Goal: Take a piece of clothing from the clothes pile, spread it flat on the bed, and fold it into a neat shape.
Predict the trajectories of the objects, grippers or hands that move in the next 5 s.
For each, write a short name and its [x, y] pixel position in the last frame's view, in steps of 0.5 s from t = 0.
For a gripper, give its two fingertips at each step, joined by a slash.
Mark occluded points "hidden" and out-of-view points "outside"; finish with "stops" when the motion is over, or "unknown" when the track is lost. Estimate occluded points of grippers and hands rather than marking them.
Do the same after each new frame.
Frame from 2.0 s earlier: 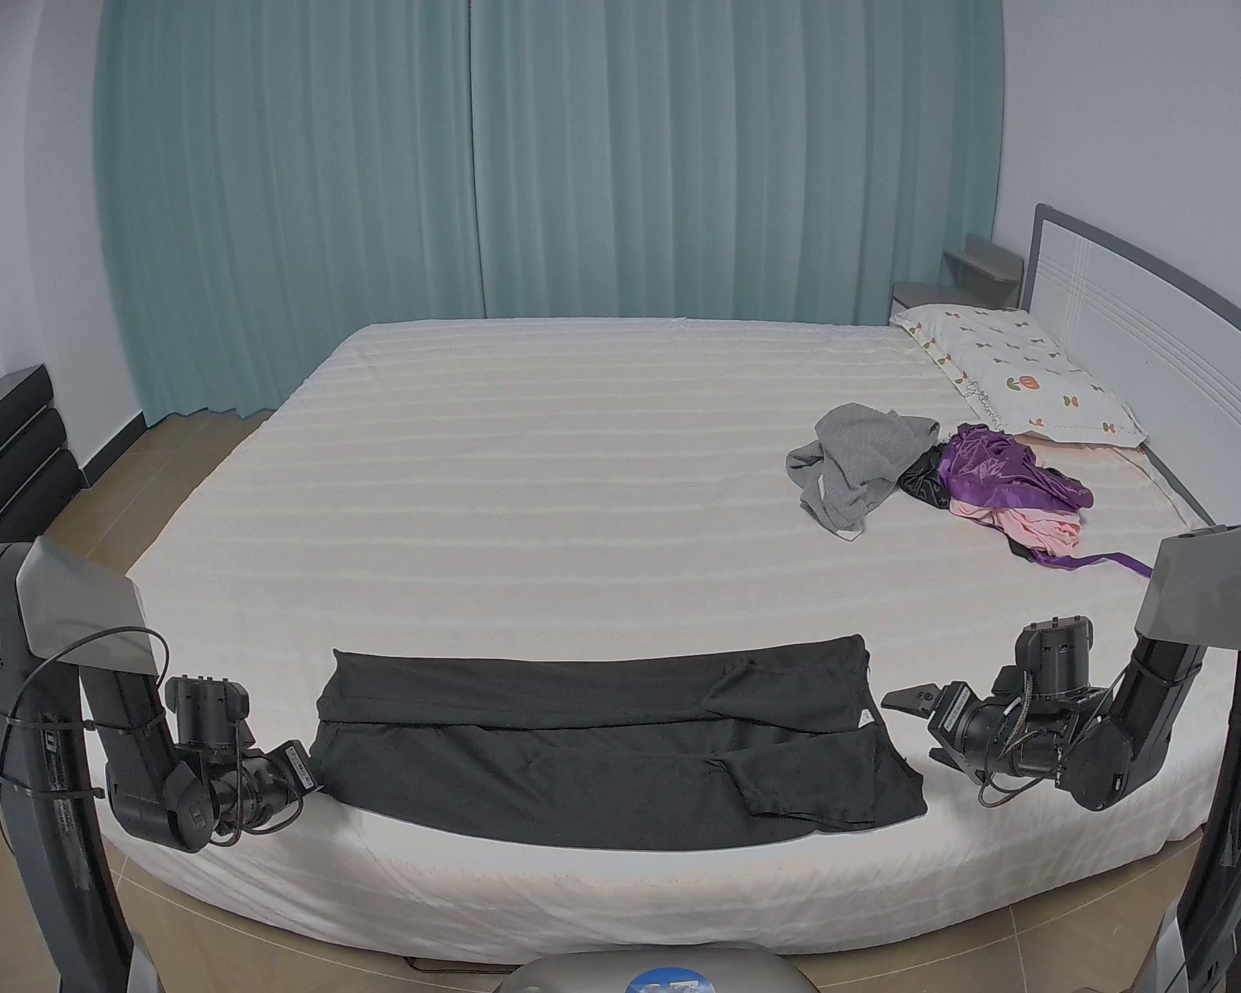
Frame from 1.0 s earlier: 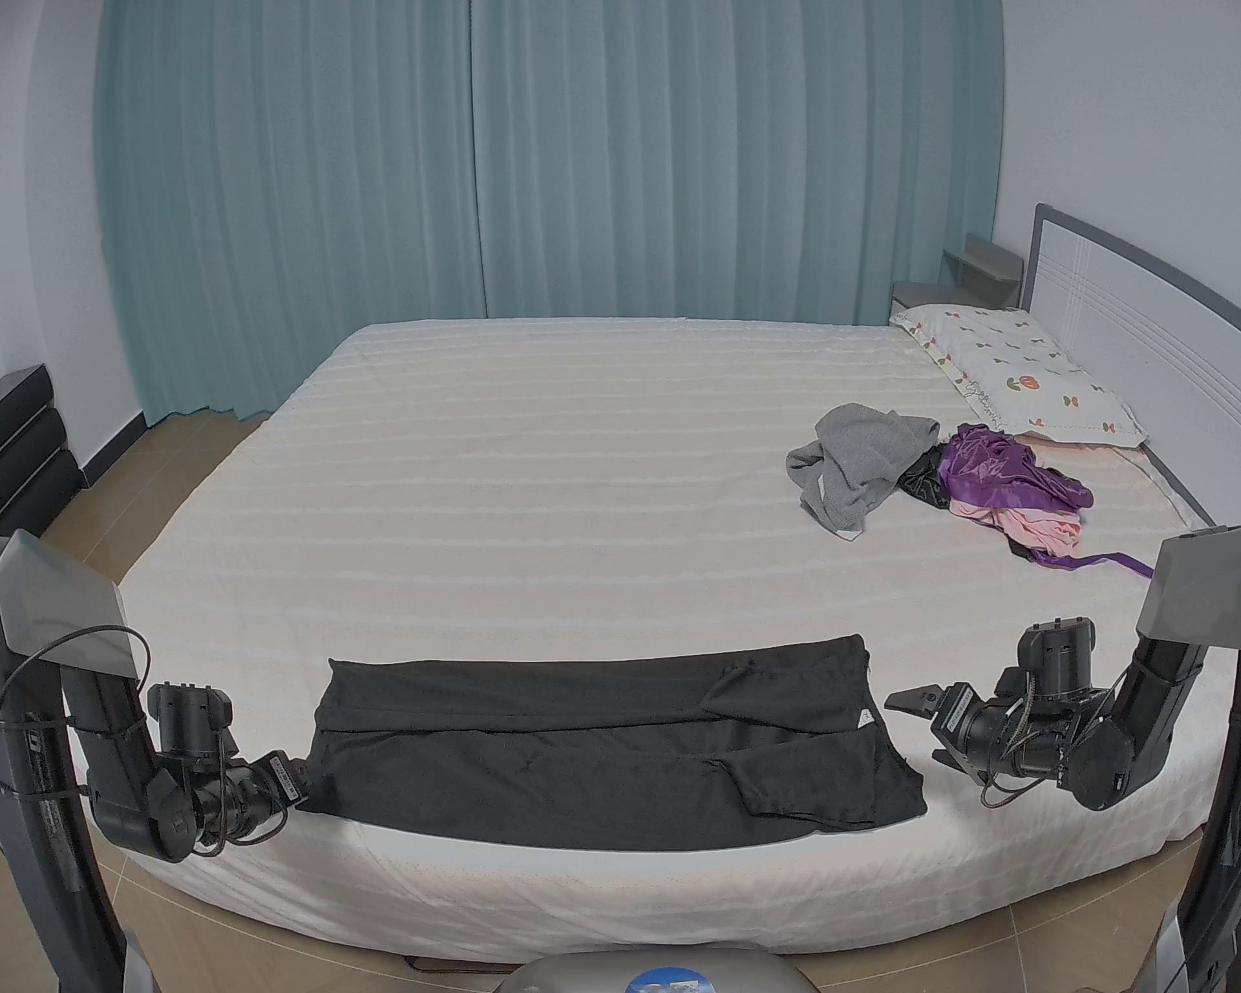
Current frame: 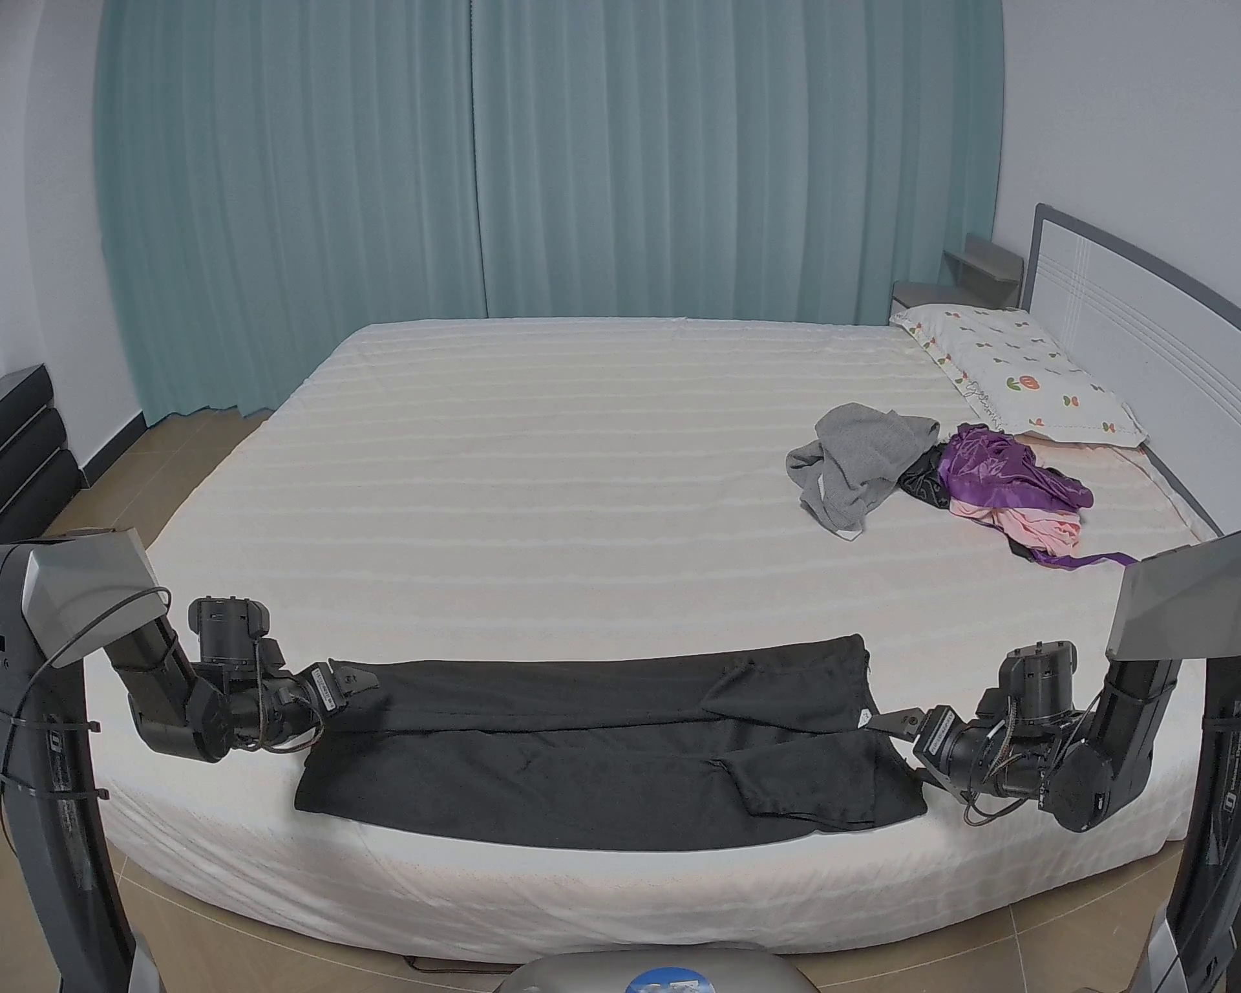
black garment: [613, 747] [613, 747] [613, 747] [611, 747] [610, 746] [609, 745] [609, 743] [614, 729] [590, 722] [546, 723] [502, 723]
robot's left gripper: [315, 716]/[373, 683] [317, 719]/[378, 697] [320, 732]/[385, 715] [350, 727]/[355, 726] [336, 708]/[342, 706] [335, 707]/[340, 705] [336, 709]/[342, 707] [338, 706]/[343, 703] [348, 705]/[353, 703] [355, 685]/[360, 682] [392, 674]/[398, 672]

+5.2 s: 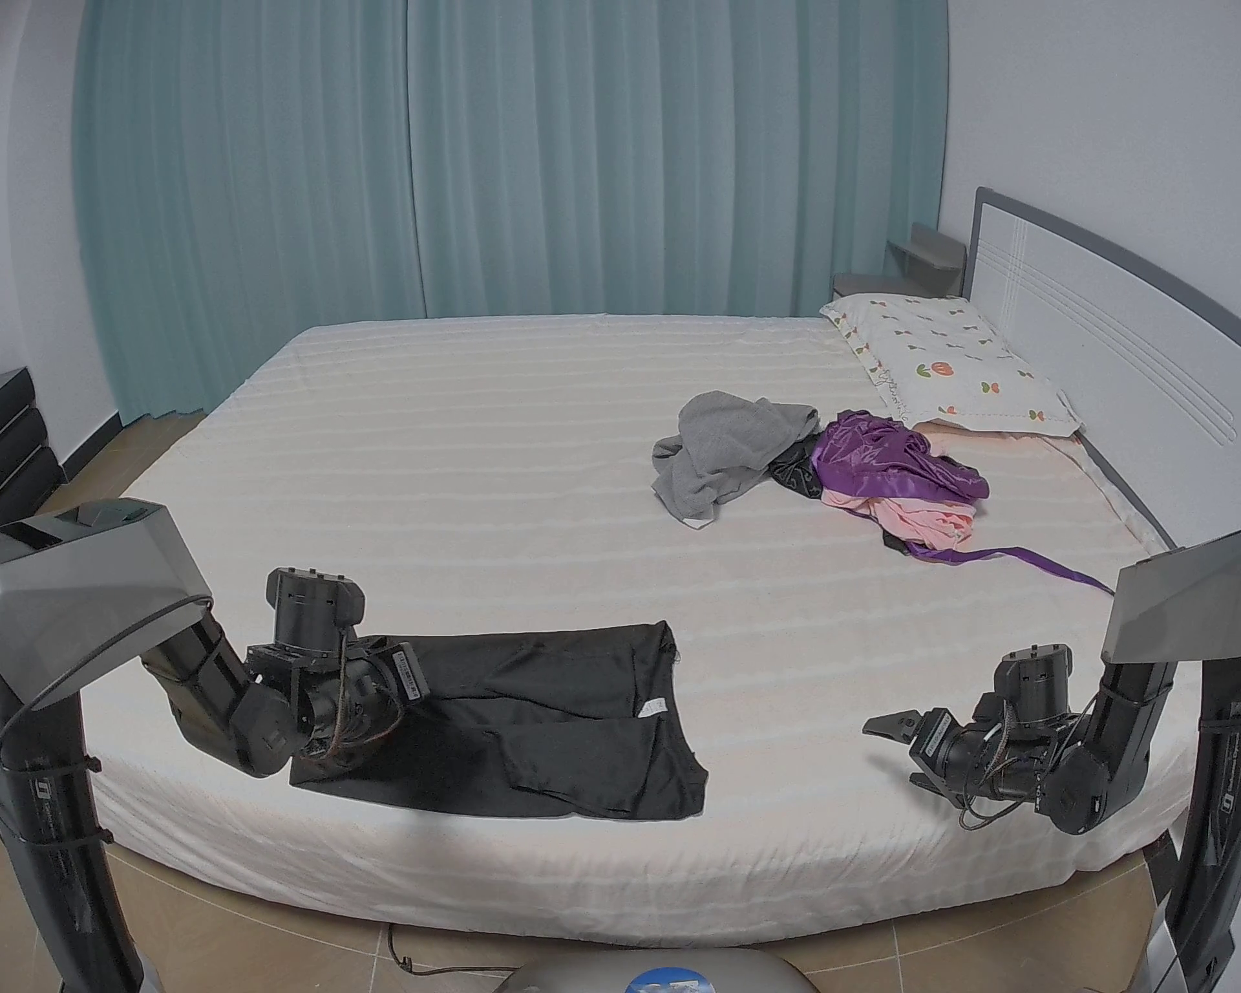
black garment: [485, 723] [444, 725] [411, 726] [411, 729] [413, 729] [413, 729] [419, 729] [498, 733] [580, 736] [647, 740] [669, 745]
robot's left gripper: [406, 678]/[413, 676] [457, 672]/[464, 670] [484, 679]/[491, 677] [451, 700]/[531, 674] [412, 681]/[490, 642] [397, 699]/[459, 645] [393, 731]/[448, 675] [398, 739]/[450, 679] stops
robot's right gripper: [868, 727]/[914, 776] [868, 728]/[913, 777] [867, 729]/[913, 777] [868, 729]/[914, 777] [868, 729]/[914, 777] [868, 730]/[914, 778] [867, 730]/[913, 778] [834, 715]/[884, 761] [758, 706]/[828, 736] [757, 715]/[831, 739] [755, 727]/[830, 749]

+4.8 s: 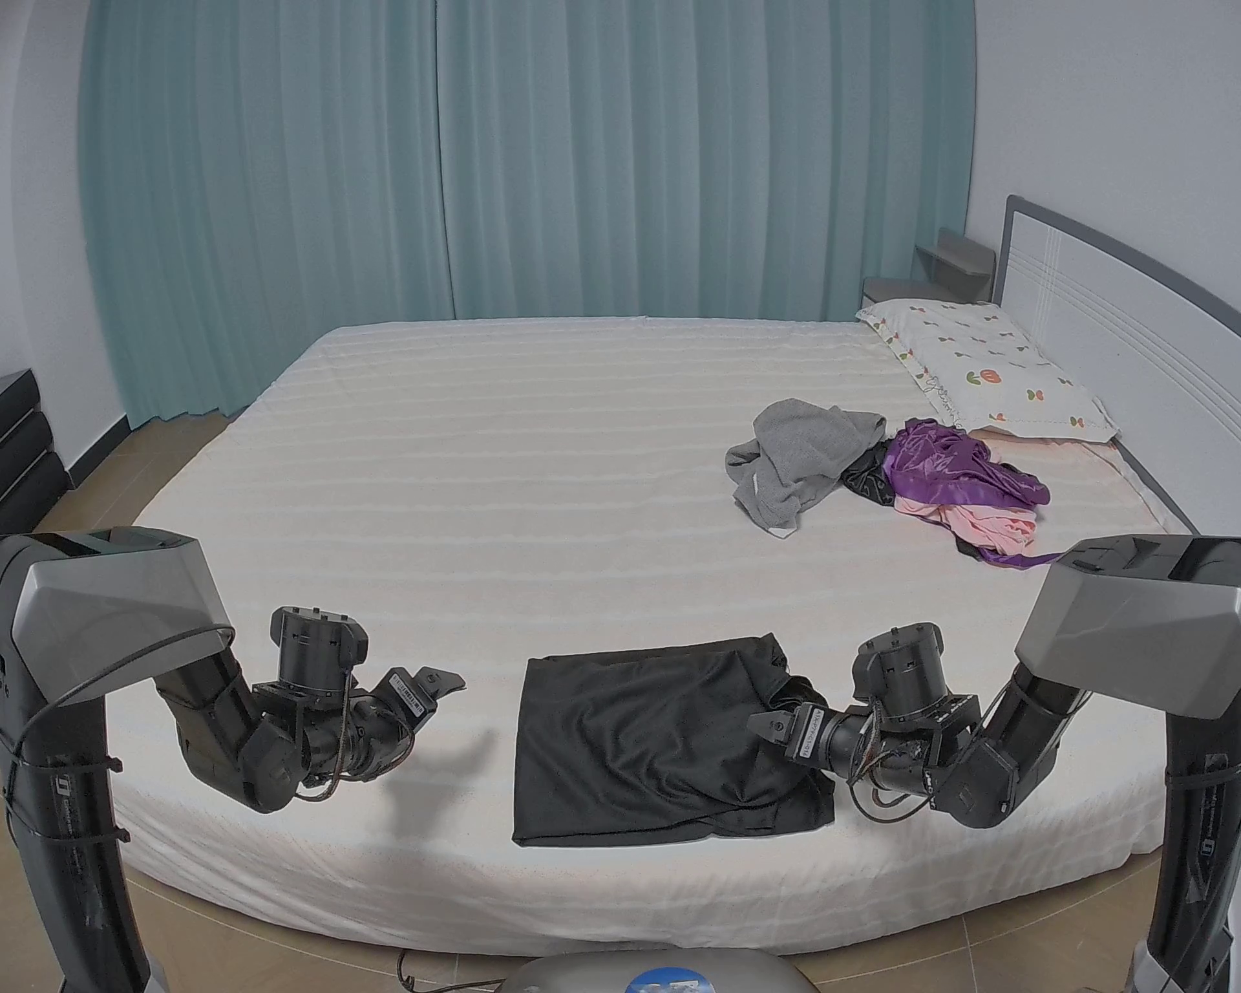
robot's right gripper: [755, 722]/[830, 745] [753, 742]/[830, 761] [797, 795]/[878, 795] [803, 750]/[878, 758] [774, 770]/[833, 776] [832, 787]/[836, 788] [817, 783]/[857, 787] [785, 676]/[848, 697] [770, 655]/[827, 683] [797, 662]/[800, 664] [812, 643]/[815, 645]

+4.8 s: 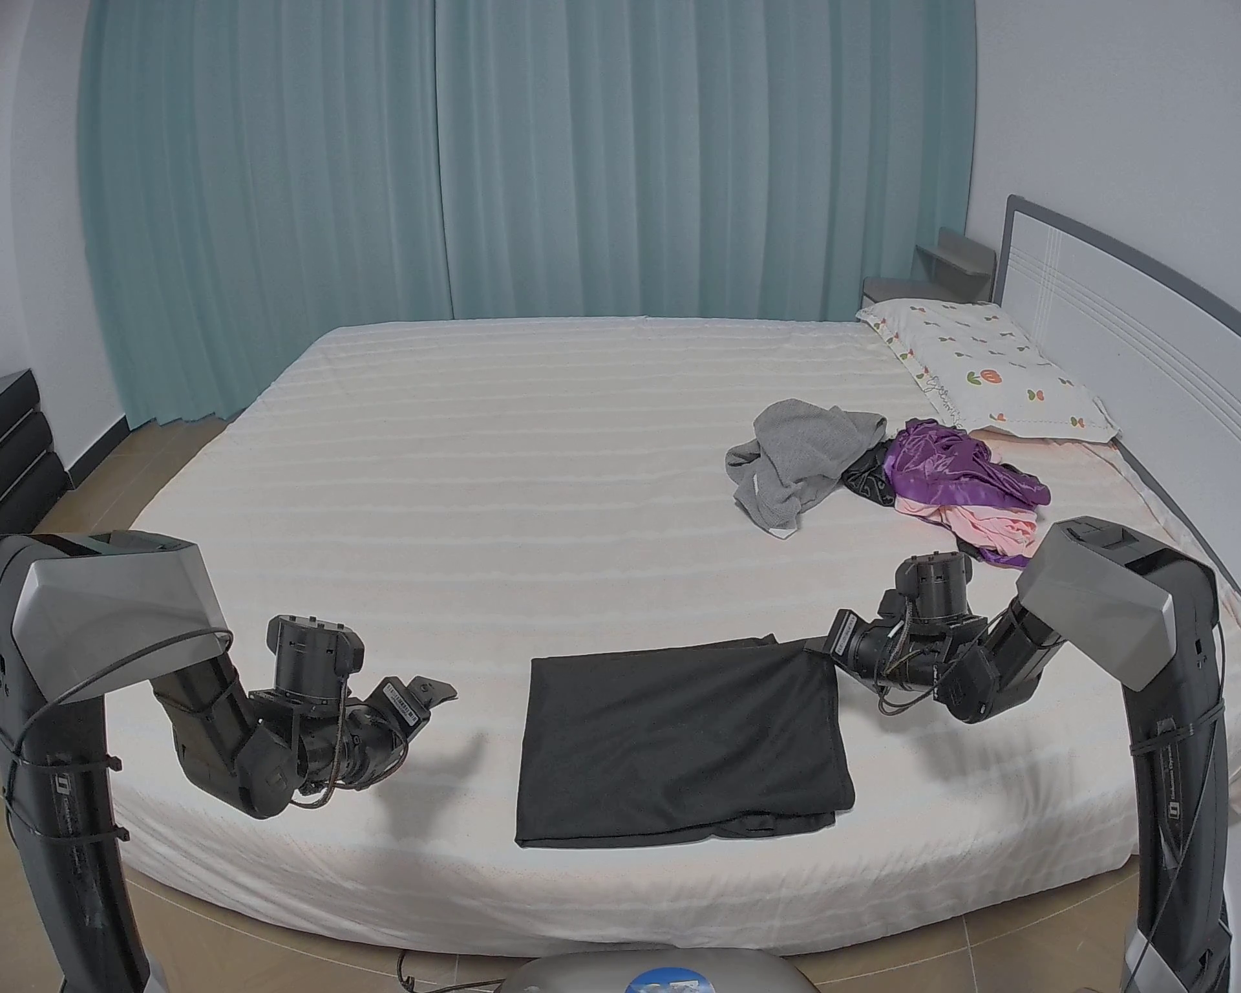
robot's right gripper: [810, 646]/[813, 648] [807, 642]/[817, 649] [802, 687]/[855, 722] [810, 765]/[870, 781] [846, 791]/[850, 792] [862, 792]/[865, 793] [835, 792]/[889, 797] [816, 704]/[874, 728] [809, 646]/[861, 682] [788, 637]/[838, 673] [804, 646]/[808, 648]

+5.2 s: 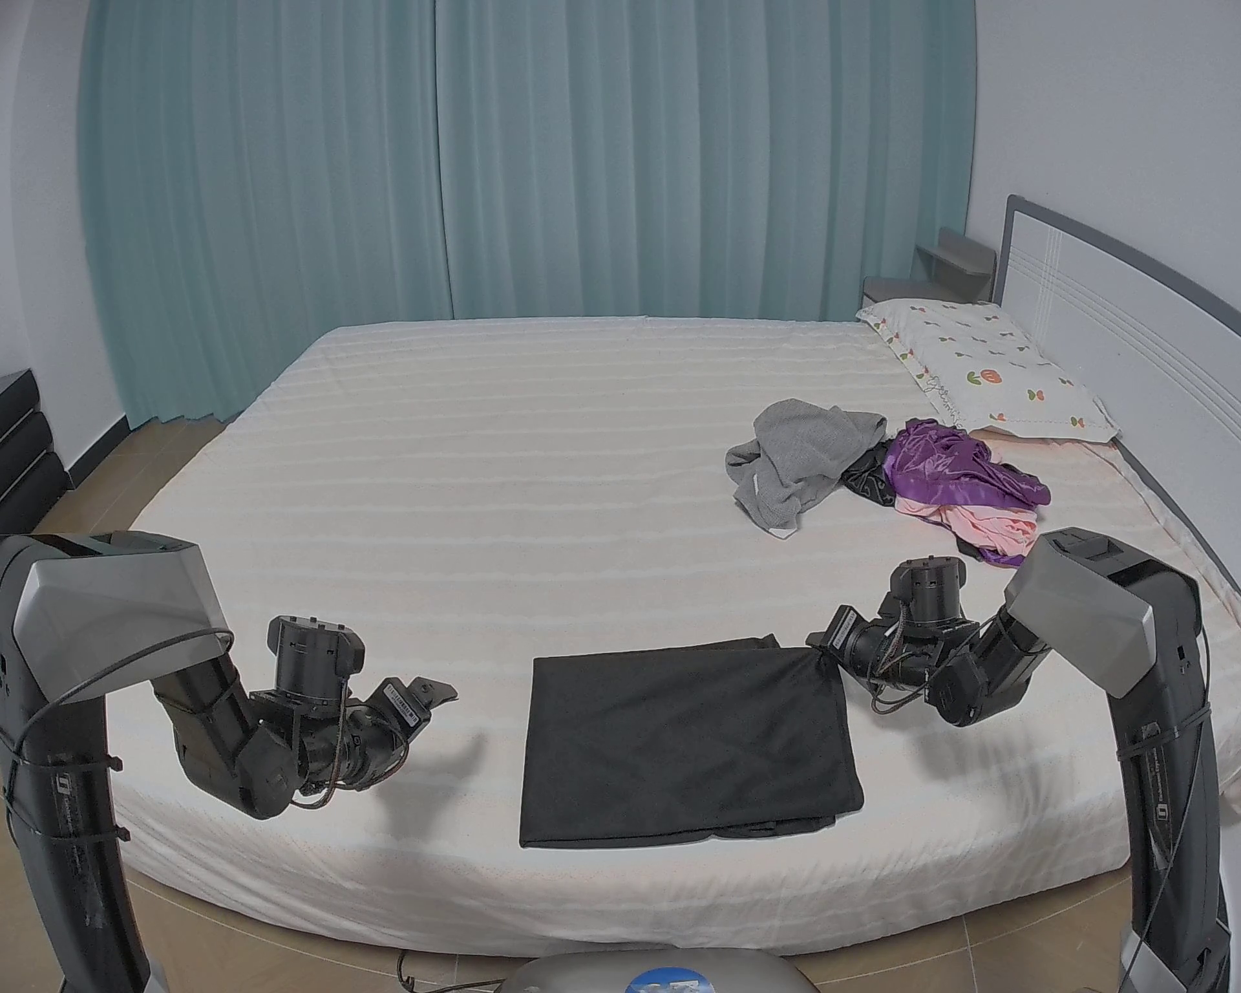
black garment: [686, 743] [686, 743] [686, 743] [664, 745] [630, 747] [568, 750] [565, 756] stops
robot's left gripper: [398, 753]/[452, 696] [398, 754]/[452, 696] [398, 754]/[452, 696] [399, 753]/[454, 695] [411, 765]/[469, 709] [404, 759]/[463, 704] [385, 736]/[448, 692] [397, 748]/[465, 717] [415, 745]/[446, 729] [427, 746]/[432, 744] [425, 750]/[430, 747]
robot's right gripper: [810, 641]/[814, 644] [808, 636]/[818, 645] [810, 606]/[854, 654] [853, 638]/[897, 689] [887, 667]/[917, 728] [887, 679]/[916, 740] [883, 692]/[914, 751] stops

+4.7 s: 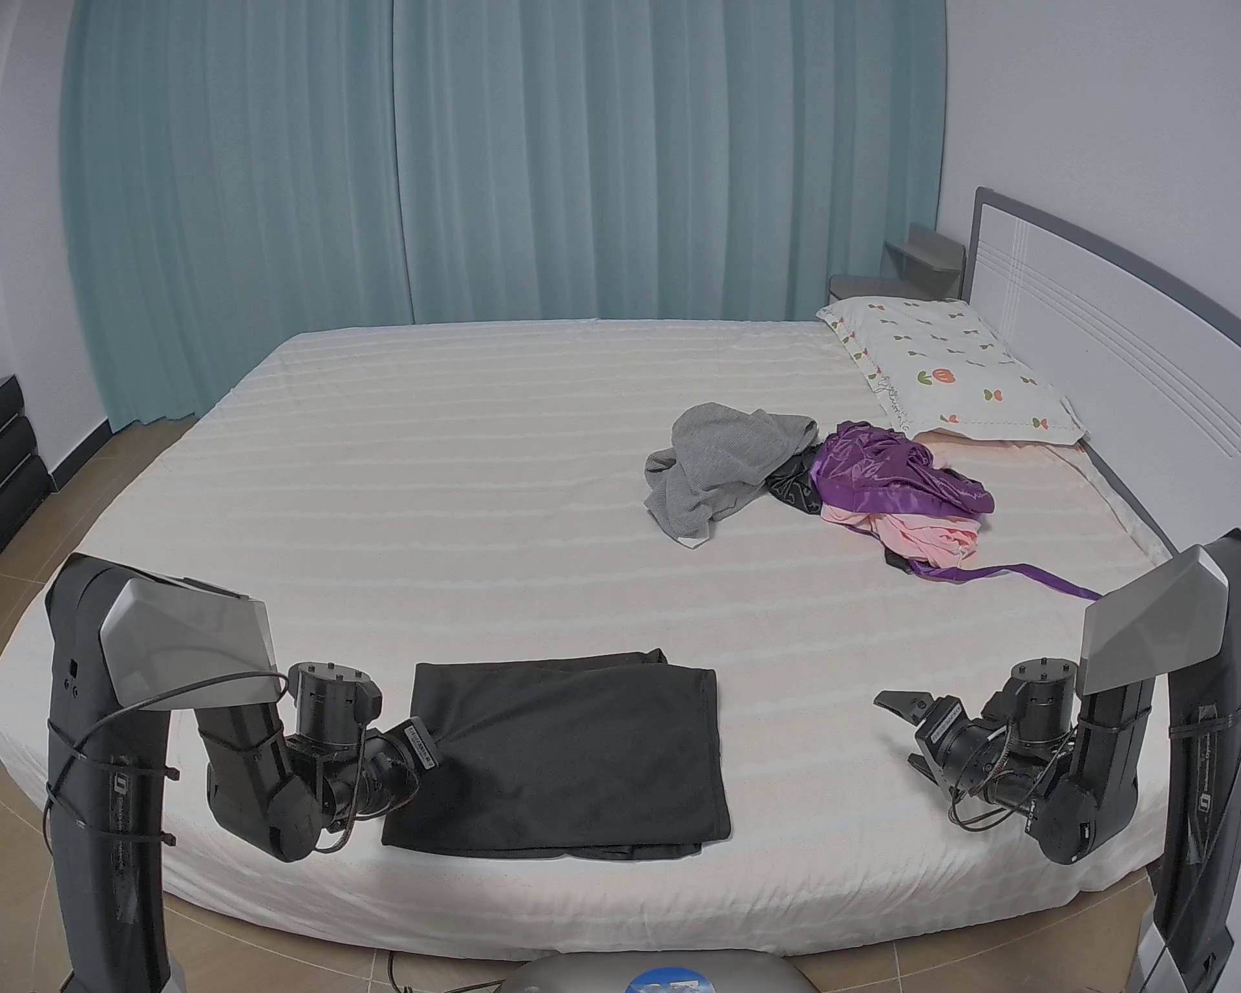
black garment: [560, 758] [560, 758] [570, 760] [579, 763] [578, 769] [576, 774] [572, 778] [571, 782] stops
robot's left gripper: [425, 748]/[430, 745] [425, 750]/[430, 747] [424, 749]/[429, 746] [422, 747]/[427, 744] [419, 747]/[423, 744] [416, 745]/[421, 743] [411, 749]/[415, 746] [410, 763]/[415, 760] [381, 779]/[447, 739] [348, 731]/[403, 677] [275, 637]/[336, 579]
robot's right gripper: [880, 700]/[912, 758] [880, 701]/[912, 758] [880, 701]/[912, 758] [880, 700]/[912, 758] [880, 701]/[912, 758] [879, 701]/[912, 758] [879, 702]/[912, 760] [879, 703]/[912, 760] [879, 703]/[912, 760] [903, 676]/[940, 732] [955, 621]/[999, 673]

